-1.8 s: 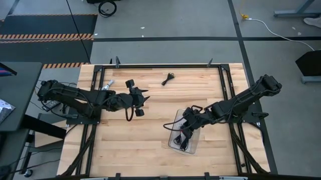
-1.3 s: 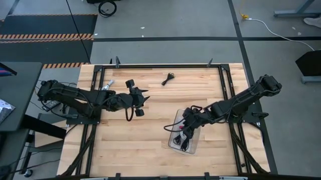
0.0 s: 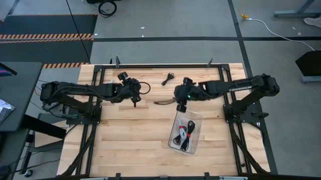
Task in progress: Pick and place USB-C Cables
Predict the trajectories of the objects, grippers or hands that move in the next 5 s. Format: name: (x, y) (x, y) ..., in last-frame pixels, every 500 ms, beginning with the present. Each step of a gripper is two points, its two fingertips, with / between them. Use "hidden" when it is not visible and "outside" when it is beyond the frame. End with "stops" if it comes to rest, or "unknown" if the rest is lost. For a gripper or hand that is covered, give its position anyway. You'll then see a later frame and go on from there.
robot's left gripper: (135, 80)/(138, 84) (135, 83)/(137, 87) (139, 97)/(140, 101) (136, 100)/(137, 105) stops
robot's right gripper: (173, 98)/(175, 92) (171, 91)/(171, 85) (164, 87)/(162, 82) (166, 85)/(164, 80) (166, 87)/(165, 82) (166, 85)/(165, 80) (166, 85)/(166, 80) (165, 84)/(165, 80) (165, 85)/(164, 81) (165, 85)/(165, 81) (165, 82)/(165, 81)

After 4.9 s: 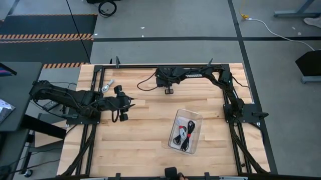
small black coiled cable: hidden hidden hidden (155, 112) (158, 112) (169, 119) hidden hidden hidden (183, 136) (182, 136)
robot's left gripper: (134, 99)/(135, 104) (133, 99)/(134, 104) (133, 98)/(134, 103) (142, 98)/(142, 103) (144, 104)/(143, 110) (149, 106)/(149, 112) (150, 105)/(149, 111) (149, 104)/(149, 110) (147, 99)/(148, 105) (126, 84)/(129, 88) (114, 79)/(118, 81)
robot's right gripper: (165, 83)/(165, 81) (170, 83)/(170, 82) (165, 85)/(165, 84) (160, 104)/(160, 104) (157, 111)/(157, 111) (169, 116)/(169, 116) (180, 132)/(180, 132) (185, 133)/(185, 131) (182, 127)/(181, 122) (170, 120)/(170, 114) (166, 120)/(167, 115)

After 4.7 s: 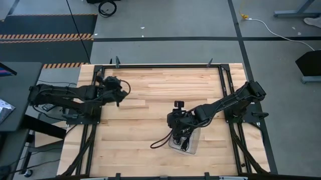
robot's left gripper: (117, 77)/(121, 80) (112, 80)/(115, 82) (117, 81)/(119, 82) (109, 82)/(113, 83) (107, 81)/(114, 84) (109, 80)/(115, 82) (109, 80)/(114, 82) (109, 83)/(114, 85) (109, 83)/(114, 85) (111, 84)/(112, 85) (114, 84)/(115, 84)
robot's right gripper: (169, 120)/(169, 114) (166, 120)/(167, 115) (154, 116)/(154, 110) (146, 106)/(146, 100) stops

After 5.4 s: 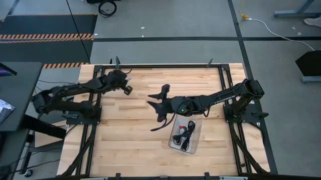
white coiled cable: (125, 82) (135, 88) (136, 93) (137, 94) (139, 95) (141, 97) (151, 107) hidden hidden hidden (182, 139)
robot's left gripper: (127, 81)/(127, 82) (136, 87)/(136, 87) (136, 91)/(136, 92) (140, 95)/(140, 95) (141, 96)/(141, 97) (141, 94)/(141, 98) (139, 86)/(141, 93) (139, 87)/(141, 94) (139, 81)/(141, 89) (136, 77)/(140, 84) (135, 75)/(139, 83)
robot's right gripper: (147, 101)/(148, 96) (146, 97)/(147, 91) (143, 97)/(145, 89) (142, 98)/(144, 89) (143, 97)/(144, 88) (145, 94)/(145, 93) (150, 100)/(150, 100) (165, 123)/(165, 122) (187, 131)/(187, 130) (183, 134)/(185, 133) (182, 134)/(185, 130)

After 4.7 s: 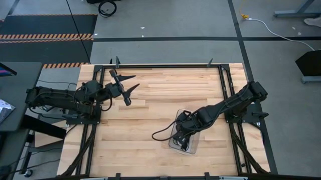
robot's left gripper: (136, 76)/(139, 84) (136, 76)/(139, 84) (141, 96)/(141, 104) (141, 101)/(141, 108) (141, 96)/(141, 101) (133, 98)/(133, 98) (121, 97)/(121, 97) (123, 98)/(123, 98) (125, 100)/(125, 100) (123, 98)/(123, 99) (121, 98)/(121, 98)
robot's right gripper: (183, 135)/(185, 132) (181, 132)/(184, 128) (171, 125)/(172, 120) (168, 113)/(168, 107) (165, 107)/(165, 106) (175, 99)/(175, 99) (188, 100)/(188, 100) (191, 105)/(191, 105) (193, 106)/(193, 106) (197, 107)/(197, 107) (198, 106)/(198, 106)

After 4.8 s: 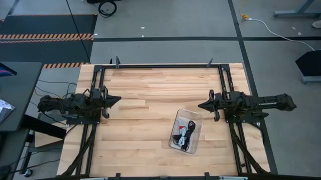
small black coiled cable: (181, 136) (181, 136) (181, 136) (181, 136) (182, 136) (186, 139) (179, 136) (180, 126) (177, 116) (174, 110) (172, 109)
white coiled cable: (182, 138) (182, 138) (182, 138) (182, 138) (183, 139) (188, 142) (181, 137) (181, 125) (176, 113) (173, 107) (171, 106)
white cable with red tie: (182, 129) (182, 129) (182, 129) (182, 129) (182, 130) (185, 132) (176, 129) (174, 121) (169, 113) (166, 109) (164, 109)
black cable with red tie: (188, 136) (188, 136) (188, 136) (188, 136) (189, 136) (193, 138) (185, 132) (181, 120) (174, 109) (170, 104) (168, 103)
clear plastic container: (186, 132) (186, 132) (186, 132) (186, 132) (186, 132) (189, 134) (181, 130) (178, 121) (171, 112) (167, 107) (165, 107)
robot's right gripper: (198, 106)/(198, 106) (199, 103)/(199, 103) (197, 109)/(197, 109) (189, 114)/(190, 111) (192, 118)/(194, 109) (191, 115)/(191, 113) (177, 110)/(177, 108) (165, 107)/(164, 106) (153, 105)/(150, 104) (148, 104)/(146, 104) (146, 107)/(143, 107)

